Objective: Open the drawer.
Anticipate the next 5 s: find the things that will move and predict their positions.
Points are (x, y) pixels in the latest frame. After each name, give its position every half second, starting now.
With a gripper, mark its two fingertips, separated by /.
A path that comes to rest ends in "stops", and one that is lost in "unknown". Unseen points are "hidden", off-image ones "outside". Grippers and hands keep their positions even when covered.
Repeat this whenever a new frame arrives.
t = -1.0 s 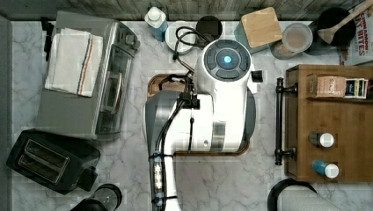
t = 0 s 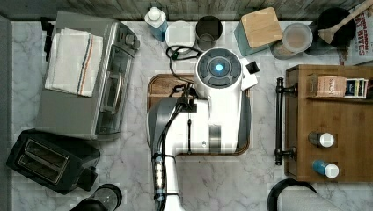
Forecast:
wooden drawer with black handle: (328, 122) (328, 122) (328, 122) (328, 122) (328, 122) (328, 122) (328, 122) (328, 122) (327, 122) (327, 122) (316, 122)
gripper: (229, 103)/(202, 93) (250, 104)/(221, 104) (282, 105)/(253, 101) (294, 117)/(265, 112) (294, 114)/(266, 113) (291, 110)/(264, 109) (289, 116)/(263, 114) (286, 116)/(262, 114) (284, 117)/(260, 116) (283, 117)/(259, 115) (272, 118)/(248, 116)

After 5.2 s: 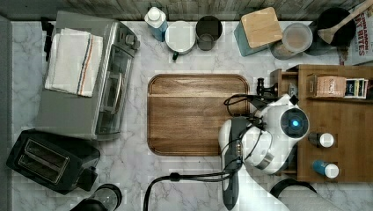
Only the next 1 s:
wooden drawer with black handle: (311, 122) (287, 122) (273, 122)
gripper: (265, 118)/(241, 116) (240, 117)/(217, 116) (228, 117)/(204, 116)

